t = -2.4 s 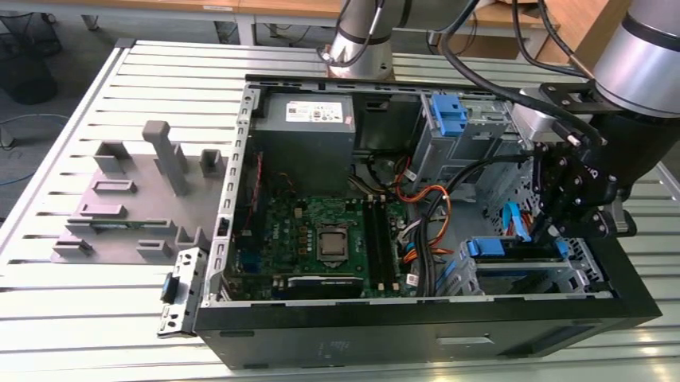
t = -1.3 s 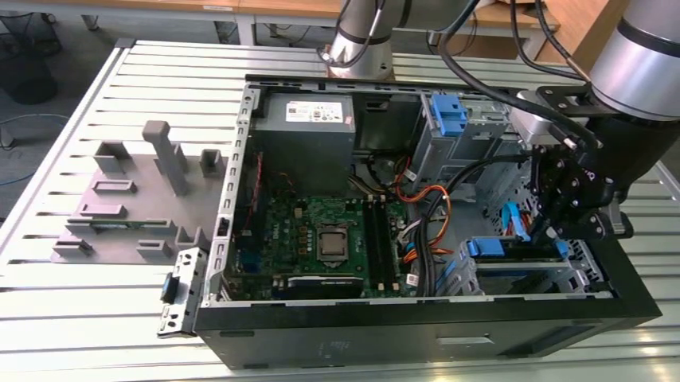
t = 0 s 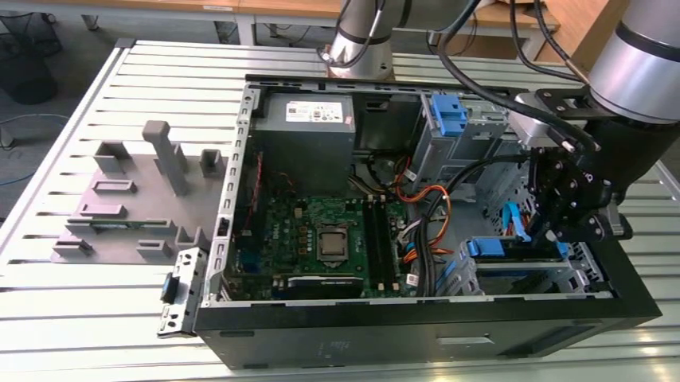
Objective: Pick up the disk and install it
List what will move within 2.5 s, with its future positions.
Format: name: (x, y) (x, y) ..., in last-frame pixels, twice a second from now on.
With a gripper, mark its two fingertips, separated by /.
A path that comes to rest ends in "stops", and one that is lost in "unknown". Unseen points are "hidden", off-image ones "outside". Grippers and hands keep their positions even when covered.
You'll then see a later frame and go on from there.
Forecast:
gripper: (545, 235)/(549, 242) (545, 232)/(552, 242) (550, 226)/(557, 237) (556, 219)/(563, 230) stops

